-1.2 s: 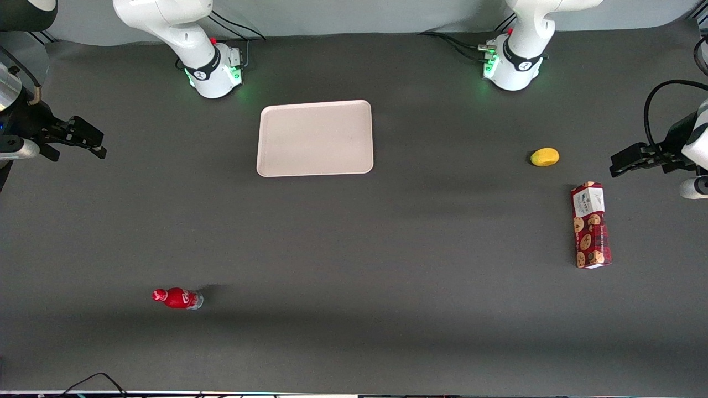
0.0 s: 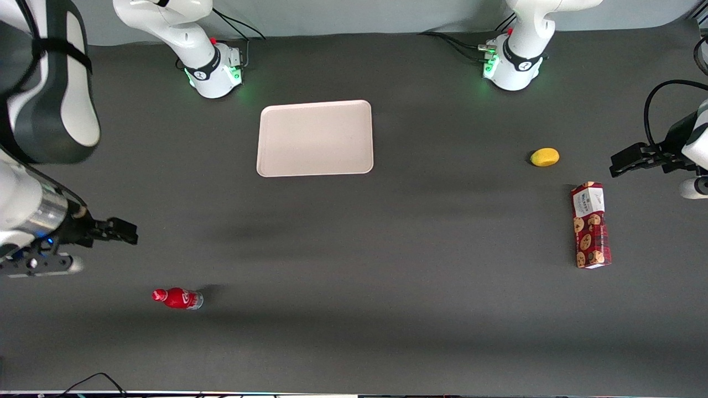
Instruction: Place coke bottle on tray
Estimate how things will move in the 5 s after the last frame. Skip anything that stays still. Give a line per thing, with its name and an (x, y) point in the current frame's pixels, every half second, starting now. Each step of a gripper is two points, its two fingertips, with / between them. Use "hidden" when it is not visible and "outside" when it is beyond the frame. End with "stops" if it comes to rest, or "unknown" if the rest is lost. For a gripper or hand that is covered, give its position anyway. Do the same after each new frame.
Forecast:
red coke bottle: (179, 298) (179, 298) (179, 298) (179, 298) (179, 298) (172, 283) (173, 233) (213, 173) (252, 146) (269, 138) (268, 140)
gripper: (94, 243)/(135, 241) (131, 280)/(168, 277) (148, 292)/(182, 287) (150, 298)/(184, 292) (161, 298)/(177, 295) (158, 292)/(170, 290) (141, 235)/(153, 232) (197, 159)/(210, 157) (240, 138)/(251, 136) (259, 127)/(270, 126) (257, 131)/(267, 130)

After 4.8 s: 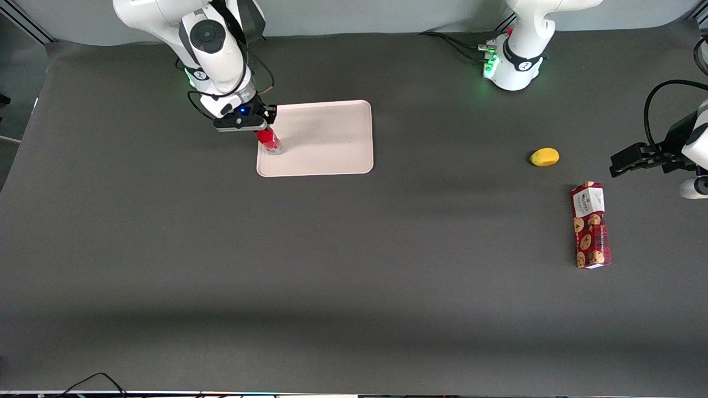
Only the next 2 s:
gripper: (257, 130)/(267, 129) (253, 132)/(272, 131) (245, 133)/(274, 132) (175, 150)/(206, 150) (106, 166)/(142, 166)

